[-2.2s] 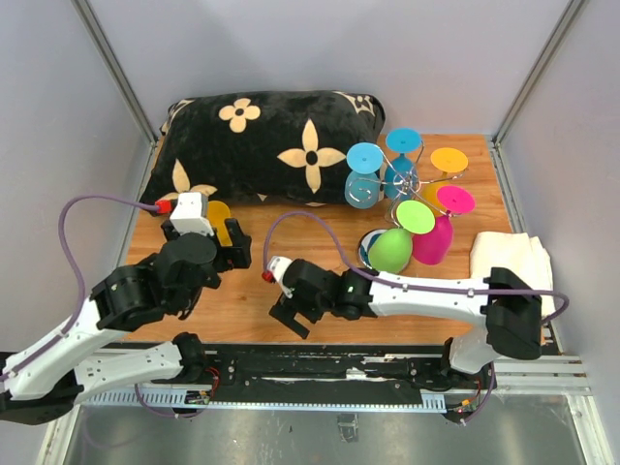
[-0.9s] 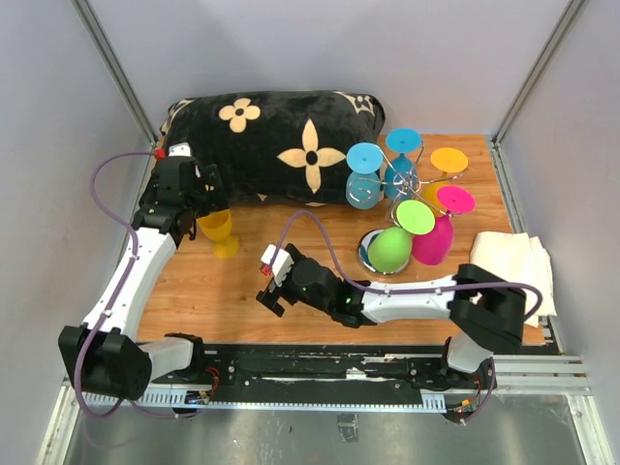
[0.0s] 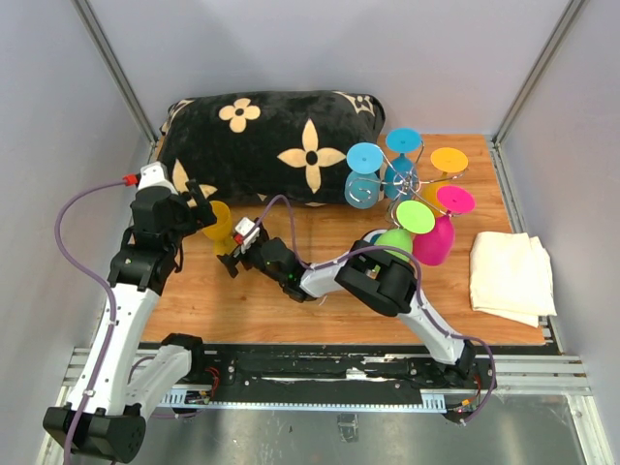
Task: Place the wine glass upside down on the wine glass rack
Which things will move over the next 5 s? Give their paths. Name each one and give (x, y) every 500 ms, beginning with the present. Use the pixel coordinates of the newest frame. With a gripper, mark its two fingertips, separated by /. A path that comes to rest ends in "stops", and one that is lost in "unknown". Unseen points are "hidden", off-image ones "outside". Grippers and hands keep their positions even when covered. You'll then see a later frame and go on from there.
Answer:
yellow plastic wine glass: (220, 228) (220, 227) (220, 225) (224, 226) (238, 251) (254, 309) (284, 334) (321, 316) (345, 311) (358, 302) (362, 300)
robot's left gripper: (173, 217)/(207, 204) (175, 220)/(209, 207) (175, 222)/(210, 209) (171, 221)/(206, 208) (162, 224)/(195, 209) (187, 233)/(220, 226) (210, 234)/(238, 234) (240, 241)/(259, 243) (293, 258)/(311, 261) (315, 278)/(325, 284) (329, 289)/(333, 293)
robot's right gripper: (218, 255)/(239, 231) (207, 240)/(230, 217) (208, 238)/(228, 215) (211, 239)/(226, 220) (231, 259)/(245, 235) (248, 327)/(257, 299) (275, 346)/(287, 318) (303, 319)/(324, 290) (321, 317)/(343, 286) (330, 309)/(354, 280) (333, 306)/(357, 277)

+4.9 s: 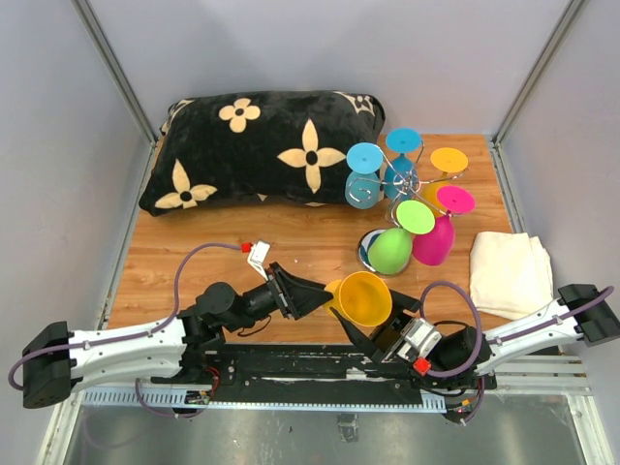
yellow plastic wine glass: (361, 298) (364, 307) (329, 280) (297, 280) (296, 312) (299, 350) (303, 343) (309, 329) (316, 311) (325, 290) (325, 279)
robot's left gripper: (327, 287)/(332, 292) (329, 286)/(329, 286) (282, 255)/(282, 255) (251, 250)/(251, 250) (278, 280)/(278, 280) (304, 317)/(304, 317) (309, 314)/(309, 314) (310, 310)/(310, 310) (309, 278)/(311, 296) (276, 247)/(290, 266) (299, 261)/(312, 285)
robot's right gripper: (332, 307)/(357, 277) (332, 310)/(358, 278) (337, 327)/(361, 289) (356, 340)/(370, 300) (347, 345)/(352, 301) (324, 339)/(326, 314) (315, 326)/(316, 305) (314, 306)/(315, 296) (322, 289)/(322, 288) (348, 262)/(348, 261) (343, 257)/(343, 256)

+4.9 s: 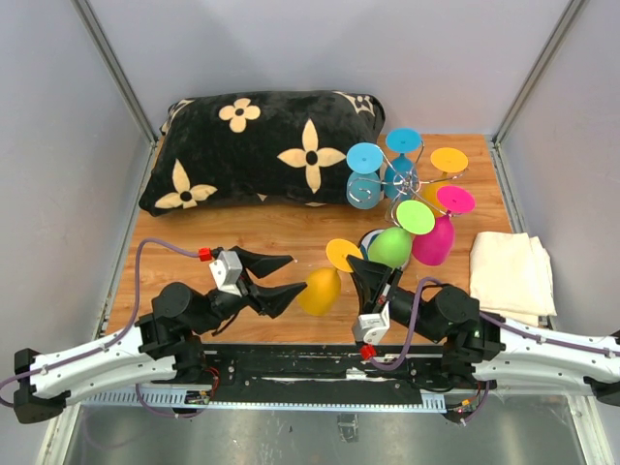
yellow plastic wine glass: (326, 280) (321, 280) (317, 285) (314, 290) (313, 296) (312, 300) (310, 294) (303, 273) (304, 272) (298, 271) (309, 262)
robot's left gripper: (293, 259)/(307, 282) (315, 264)/(327, 288) (318, 267)/(326, 287) (325, 270)/(330, 284) (332, 279)/(332, 280) (331, 281)/(331, 283) (323, 278)/(324, 280) (319, 255)/(320, 257) (320, 254)/(320, 256) (312, 255)/(312, 257) (322, 244)/(323, 246)
robot's right gripper: (345, 259)/(345, 258) (337, 259)/(337, 258) (332, 262)/(332, 261) (331, 266)/(331, 265) (327, 272)/(327, 271) (327, 278)/(331, 265) (342, 288)/(350, 263) (371, 288)/(389, 257) (367, 213)/(401, 184) (389, 165)/(419, 153) (395, 182)/(410, 177)

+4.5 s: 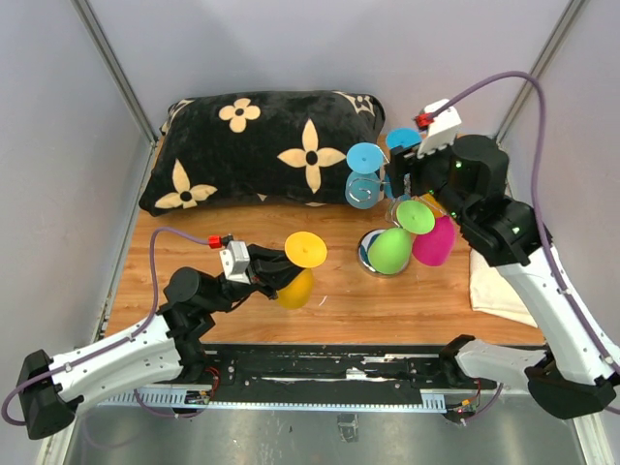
yellow plastic wine glass: (297, 271) (308, 263) (318, 254) (327, 246) (337, 238) (349, 231) (358, 226) (362, 221) (362, 210) (355, 201) (345, 203)
robot's left gripper: (312, 255)/(312, 257) (321, 245)/(322, 246) (332, 240)/(333, 242) (342, 232)/(343, 234) (351, 227)/(352, 229) (365, 218)/(366, 220) (372, 218)/(373, 221) (375, 212)/(375, 214) (376, 199)/(376, 201) (366, 184)/(367, 186) (354, 192)/(355, 194)
robot's right gripper: (385, 166)/(415, 153) (395, 181)/(410, 176) (396, 181)/(423, 173) (399, 168)/(414, 164) stops

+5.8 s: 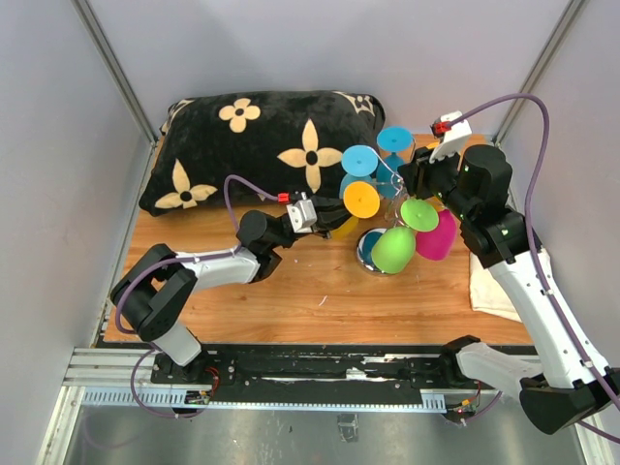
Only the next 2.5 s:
robot's left gripper: (363, 203)/(363, 205) (371, 198)/(372, 200) (361, 195)/(370, 219) (328, 197)/(345, 233) (268, 211)/(295, 234) (224, 242)/(253, 255)
robot's right gripper: (401, 167)/(410, 164) (401, 166)/(410, 164) (399, 172)/(410, 168) (398, 172)/(426, 162) (430, 205)/(472, 185) (461, 271)/(509, 254)

